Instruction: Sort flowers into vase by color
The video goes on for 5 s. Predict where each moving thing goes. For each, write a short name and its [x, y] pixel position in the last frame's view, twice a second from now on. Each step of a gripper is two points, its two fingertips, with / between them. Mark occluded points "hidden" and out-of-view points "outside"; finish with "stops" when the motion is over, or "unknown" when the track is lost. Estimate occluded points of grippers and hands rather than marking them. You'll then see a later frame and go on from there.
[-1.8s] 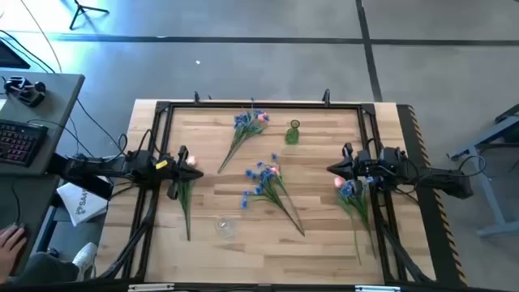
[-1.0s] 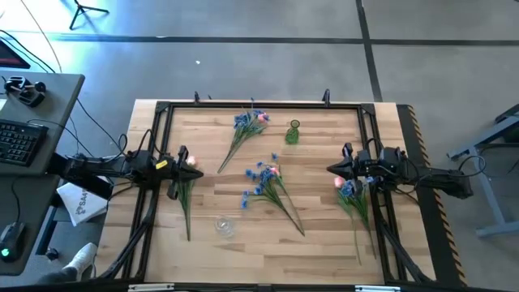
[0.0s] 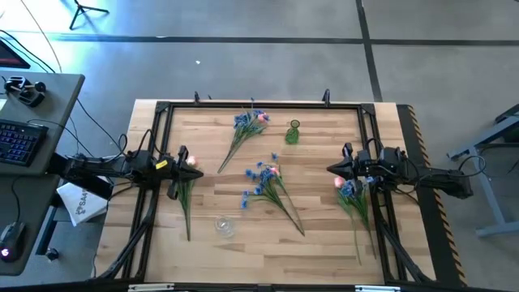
pink tulip: [347, 211] [347, 211] [347, 211] [347, 211] [347, 211] [347, 211] [347, 211] [348, 210] [338, 213] [317, 169] [303, 121]
blue flower bunch: [267, 188] [267, 188] [267, 188] [267, 188] [267, 188] [267, 188] [267, 188] [267, 188] [267, 188] [262, 185] [257, 182]
robot's right gripper: [327, 169]/[327, 169] [327, 169]/[327, 169] [327, 168]/[327, 168] [331, 144]/[331, 144] [314, 166]/[315, 165] [334, 222]/[340, 215] [344, 221]/[351, 216] [350, 214]/[357, 211] [344, 215]/[345, 215] [286, 201]/[286, 201] [298, 115]/[298, 115]

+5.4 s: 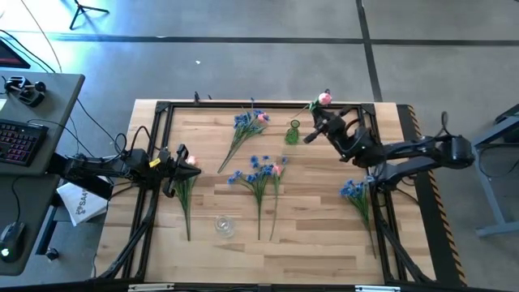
pink tulip: [314, 105] [315, 104] [301, 97] [304, 97] [312, 102] [317, 105] stops
pink tulip: [277, 192] [277, 192] [277, 192] [277, 192] [277, 192] [279, 192] [285, 192] [292, 192] [298, 154] [304, 107] [304, 98]
robot's right gripper: [310, 105]/[310, 105] [311, 106]/[311, 106] [300, 101]/[301, 101] [301, 108]/[309, 100] [298, 149]/[304, 139] [292, 184]/[297, 174] [273, 193]/[281, 185] [285, 187]/[286, 187] [285, 165]/[285, 164] [299, 107]/[299, 107] [300, 100]/[300, 99]

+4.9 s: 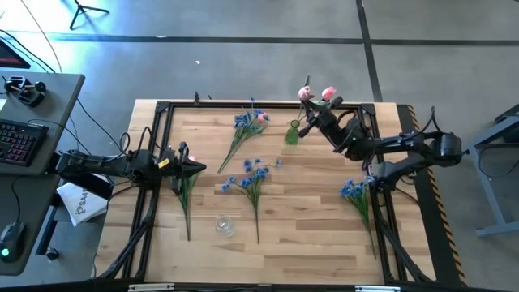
pink tulip: [304, 98] [303, 101] [308, 110] [311, 112] stops
blue flower bunch: [183, 189] [183, 189] [183, 189] [183, 189] [183, 189] [183, 189] [183, 189] [183, 189] [183, 189] [184, 186] [190, 176]
robot's left gripper: [206, 167]/[206, 167] [206, 167]/[206, 167] [206, 167]/[206, 167] [205, 163]/[205, 163] [204, 162]/[204, 162] [203, 155]/[203, 155] [201, 177]/[201, 177] [173, 204]/[175, 205] [174, 194]/[183, 196] [177, 195]/[183, 197] [181, 195]/[181, 195]
robot's right gripper: [300, 99]/[300, 99] [296, 104]/[299, 101] [302, 110]/[311, 102] [302, 105]/[311, 98] [296, 93]/[306, 82] [283, 149]/[286, 136] [293, 201]/[294, 191] [295, 195]/[297, 186] stops

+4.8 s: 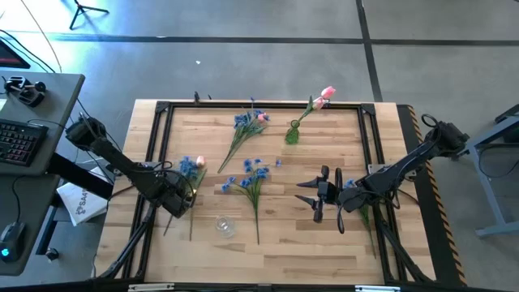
blue flower bunch: [184, 182] [198, 167] [211, 182] [215, 225] [214, 208] [215, 199] [219, 202] stops
blue flower bunch: [243, 131] [243, 131] [243, 131] [243, 131] [243, 131] [243, 131] [243, 131] [243, 131] [243, 131] [243, 131] [241, 119]
robot's left gripper: [179, 194]/[179, 195] [196, 180]/[196, 180] [212, 200]/[212, 200] [222, 224]/[222, 224] [219, 213]/[219, 213] [217, 206]/[216, 213] [199, 198]/[198, 206] [197, 154]/[202, 160] [220, 140]/[229, 147] [227, 141]/[234, 147] [228, 140]/[229, 141]

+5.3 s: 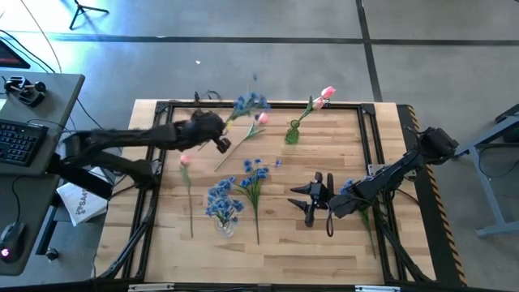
blue flower bunch: [240, 111] [196, 164] [191, 196] [196, 223] [203, 238] [212, 235] [211, 225] [200, 223] [195, 218] [194, 224] [181, 221]
robot's left gripper: [224, 125]/[224, 126] [210, 164]/[210, 164] [201, 204]/[201, 204] [224, 217]/[224, 217] [231, 217]/[231, 217] [236, 215]/[236, 215] [241, 200]/[242, 211] [239, 195]/[240, 207] [236, 201]/[236, 210] [234, 208]/[234, 209] [196, 255]/[196, 256]
robot's right gripper: [288, 199]/[290, 191] [287, 199]/[289, 190] [281, 211]/[281, 199] [258, 217]/[256, 204] [238, 209]/[238, 197] [238, 208]/[238, 207] [242, 211]/[242, 211] [245, 203]/[245, 203] [245, 199]/[245, 199] [249, 196]/[249, 192] [261, 202]/[263, 190]

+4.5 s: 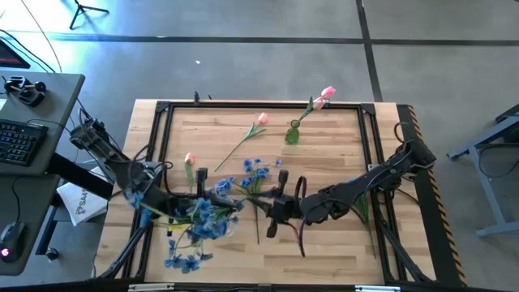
blue flower bunch: [194, 224] [181, 221] [169, 218] [182, 216] [203, 213] [208, 227] stops
robot's left gripper: [234, 208]/[234, 209] [196, 255]/[196, 256] [196, 225]/[196, 225] [220, 218]/[220, 218] [220, 219]/[220, 222] [200, 222]/[199, 231] [196, 185]/[199, 191] [197, 164]/[203, 170] [221, 146]/[227, 153] [228, 147]/[233, 154] [229, 150]/[229, 150]
robot's right gripper: [249, 196]/[249, 192] [261, 202]/[263, 190] [274, 203]/[276, 194] [280, 199]/[283, 191] [279, 201]/[282, 193] [278, 202]/[281, 194] [283, 217]/[284, 209] [298, 216]/[300, 209] [292, 212]/[293, 205] [291, 212]/[293, 204] [286, 209]/[288, 201]

